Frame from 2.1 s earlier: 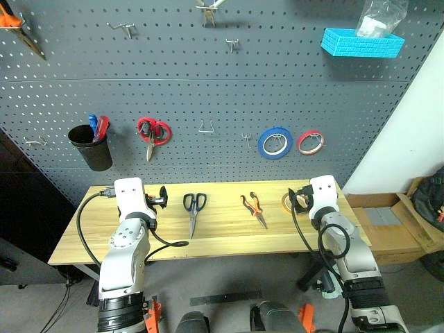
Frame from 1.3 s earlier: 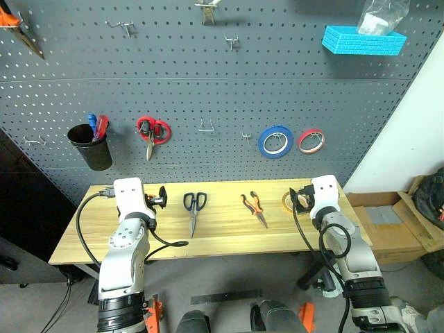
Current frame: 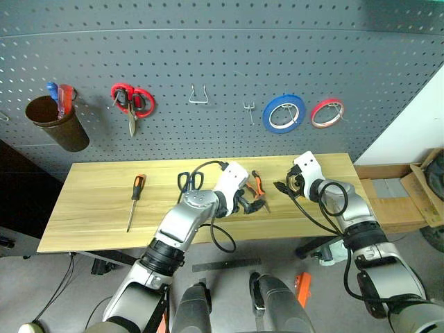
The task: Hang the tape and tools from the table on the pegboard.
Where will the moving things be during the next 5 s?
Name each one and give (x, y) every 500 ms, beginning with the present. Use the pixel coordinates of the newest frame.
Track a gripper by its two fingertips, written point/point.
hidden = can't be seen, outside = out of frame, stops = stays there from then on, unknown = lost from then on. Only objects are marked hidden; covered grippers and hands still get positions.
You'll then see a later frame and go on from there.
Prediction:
yellow tape roll: (300, 181) (301, 174) (302, 174) (303, 174) (302, 172) (271, 146) (237, 147) (246, 138) (246, 138) (248, 130) (244, 119)
orange and black pliers: (257, 191) (257, 185) (256, 184) (256, 185) (254, 187) (246, 197) (248, 201) (248, 202) (250, 199) (255, 193) (255, 187)
blue-handled scissors: (189, 191) (187, 186) (187, 185) (186, 186) (185, 188) (181, 205) (186, 206) (186, 206) (187, 202) (190, 194) (189, 189)
left gripper: (239, 189)/(265, 202) (253, 187)/(278, 200) (250, 183)/(276, 195) (241, 173)/(267, 186) (221, 151)/(248, 166) (197, 138)/(225, 146) (193, 136)/(222, 144) (199, 136)/(227, 144) (201, 141)/(229, 149) (202, 147)/(230, 154) (208, 172)/(237, 180)
right gripper: (273, 183)/(298, 171) (280, 187)/(305, 179) (285, 185)/(302, 179) (290, 185)/(297, 182) (283, 188)/(289, 183) (254, 164)/(260, 158) (225, 166)/(232, 160) (234, 156)/(240, 150) (235, 157)/(241, 150) (239, 155)/(249, 144) (249, 183)/(266, 169)

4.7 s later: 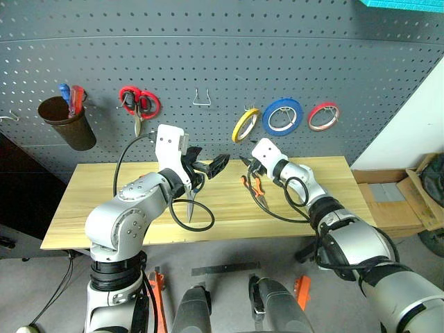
yellow tape roll: (246, 125) (243, 115) (251, 107) (250, 107) (252, 106) (255, 106) (259, 106) (264, 106) stops
orange and black pliers: (255, 191) (255, 185) (256, 181) (256, 180) (259, 188) (243, 160) (207, 80) (194, 26) (191, 31) (198, 32) (210, 28)
blue-handled scissors: (191, 192) (187, 187) (187, 180) (188, 180) (189, 179) (190, 179) (190, 179) (194, 178) (195, 177) stops
orange and black screwdriver: hidden (132, 193) (130, 187) (131, 186) (133, 185) (133, 184) (133, 184) (137, 182) (138, 182) stops
left gripper: (202, 148)/(230, 155) (212, 189)/(242, 197) (207, 199)/(239, 209) (207, 199)/(239, 208) (197, 194)/(232, 200) (174, 170)/(215, 173) (156, 142)/(200, 145) (157, 142)/(201, 144) (159, 144)/(202, 147) (160, 144)/(204, 147) (160, 147)/(204, 150)
right gripper: (239, 156)/(254, 141) (255, 200)/(273, 187) (248, 184)/(265, 174) (251, 183)/(262, 177) (255, 192)/(263, 187) (239, 170)/(251, 162) (200, 91)/(219, 80) (181, 28)/(204, 19) (183, 40)/(200, 34) (191, 41)/(208, 37) (199, 34)/(219, 31)

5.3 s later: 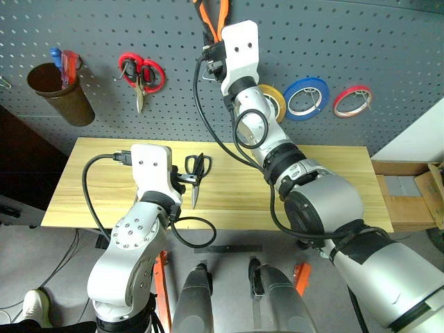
yellow tape roll: (266, 105) (268, 106) (269, 107) (271, 107) (265, 105) (265, 106) (257, 106) (249, 103) (244, 103) stops
orange and black pliers: (215, 29) (216, 28) (212, 26) (212, 46) (211, 62) (205, 66) (197, 70) (187, 68) (179, 68) (174, 68) (175, 67)
blue-handled scissors: (197, 176) (197, 176) (196, 176) (196, 176) (196, 176) (196, 177) (192, 178) (187, 177) (184, 178) stops
orange and black screwdriver: (140, 180) (140, 180) (140, 180) hidden hidden hidden (136, 182) (129, 184) (125, 186) stops
left gripper: (159, 149)/(203, 153) (160, 148)/(203, 151) (158, 150)/(202, 153) (155, 150)/(199, 153) (155, 149)/(199, 152) (156, 155)/(199, 157) (156, 188)/(193, 191) (165, 188)/(200, 192) (162, 188)/(196, 192) (156, 191)/(189, 194) (160, 190)/(186, 193)
right gripper: (205, 33)/(224, 32) (205, 32)/(225, 31) (201, 31)/(221, 29) (203, 55)/(221, 53) (199, 84)/(222, 77) (208, 119)/(234, 102) (231, 198)/(244, 168) (232, 222)/(239, 187) (227, 219)/(236, 185) (227, 211)/(237, 179) (227, 206)/(239, 175)

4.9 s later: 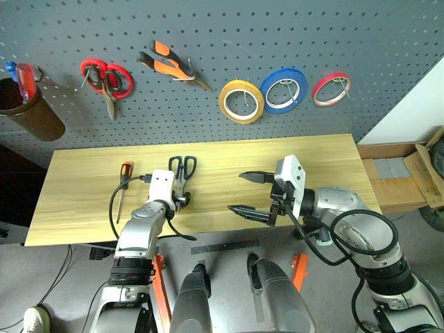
yellow tape roll: (241, 102) (239, 101) (246, 100) (247, 100) (250, 101) stops
orange and black pliers: (176, 67) (172, 67) (174, 64) (179, 63) (182, 63) (186, 63) stops
blue-handled scissors: (181, 178) (181, 177) (184, 180) (157, 136) (123, 109) (80, 115) (99, 112) (105, 109) (100, 106) (107, 105) (107, 108)
left gripper: (157, 190)/(187, 194) (171, 191)/(178, 192) (175, 196)/(182, 197) (146, 159)/(156, 161) (116, 137)/(127, 139) (87, 144)/(99, 142) (103, 140)/(114, 139) (108, 137)/(119, 136) (103, 135)/(115, 133) (110, 132)/(120, 130) (110, 135)/(120, 133)
right gripper: (228, 207)/(239, 176) (226, 202)/(239, 171) (224, 192)/(240, 162) (215, 150)/(236, 127) (211, 126)/(235, 107) (212, 132)/(237, 112) (215, 135)/(239, 116) (215, 142)/(240, 123) (216, 145)/(241, 126) (219, 143)/(244, 125) (220, 142)/(245, 124)

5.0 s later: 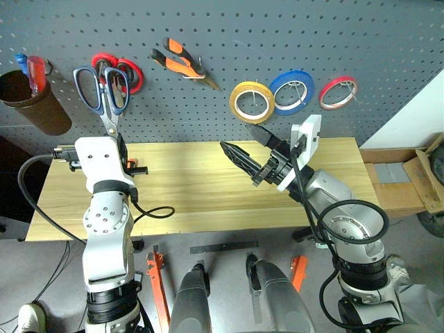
yellow tape roll: (252, 102) (251, 102) (252, 102) (250, 102) (250, 102) (250, 101) (251, 97) (250, 92) (250, 88) (250, 88) (251, 98)
orange and black pliers: (187, 65) (188, 65) (187, 65) (187, 65) (187, 65) (183, 64) (184, 58) (178, 51) (176, 47) (174, 47) (183, 58)
blue-handled scissors: (107, 108) (104, 103) (110, 101) (114, 105) (116, 93) (115, 92) (114, 85) (103, 80) (105, 77) (99, 78) (110, 84)
orange and black screwdriver: (128, 184) (129, 184) (128, 184) (128, 184) (128, 184) (125, 184) (125, 181) (121, 180) (121, 178) (117, 180) (113, 162)
left gripper: (110, 135)/(120, 133) (108, 133)/(120, 131) (105, 132)/(127, 129) (97, 138)/(133, 134) (85, 166)/(131, 164) (63, 193)/(112, 192) (72, 185)/(117, 185) (85, 172)/(126, 172) (97, 173)/(130, 173) (112, 172)/(121, 173) (108, 154)/(119, 153)
right gripper: (220, 142)/(245, 124) (220, 142)/(245, 124) (220, 142)/(246, 124) (221, 142)/(247, 123) (212, 159)/(237, 136) (189, 186)/(210, 157) (173, 183)/(197, 153) (183, 178)/(207, 152) (204, 177)/(229, 155) (203, 174)/(228, 152) (195, 160)/(217, 135)

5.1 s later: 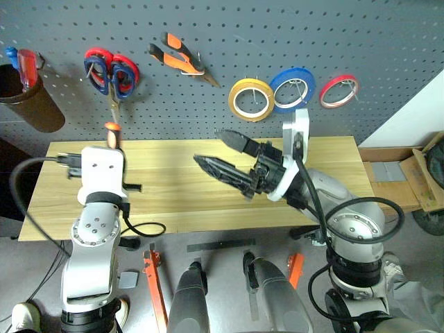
yellow tape roll: (251, 100) (253, 107) (252, 106) (252, 106) (254, 106) (254, 106) (252, 106) (250, 106) stops
orange and black pliers: (185, 60) (190, 69) (191, 69) (192, 69) (196, 68) (195, 68) (192, 68) (189, 69) (191, 70) (190, 72) (187, 74)
blue-handled scissors: (112, 85) (120, 91) (127, 90) (125, 89) (124, 87) (124, 87) (125, 89) (120, 90) (121, 90) (125, 92) (125, 96)
orange and black screwdriver: (112, 158) (32, 34) (37, 22) (36, 40) (13, 30) (15, 35) (17, 60) (19, 85) (30, 89) (42, 88) (42, 92)
left gripper: (107, 150)/(119, 149) (24, 22)/(38, 20) (29, 12)/(42, 11) (27, 25)/(40, 23) (0, 8)/(14, 6) (2, 14)/(16, 11) (3, 37)/(17, 35) (1, 58)/(16, 56) (1, 61)/(36, 57) (55, 109)/(105, 104) (132, 198)/(173, 196)
right gripper: (194, 157)/(215, 132) (171, 80)/(203, 62) (175, 75)/(207, 60) (177, 76)/(211, 62) (180, 76)/(211, 63) (183, 76)/(217, 63) (182, 77)/(216, 63) (179, 77)/(213, 63) (189, 86)/(222, 68) (228, 127)/(258, 109) (262, 166)/(290, 156)

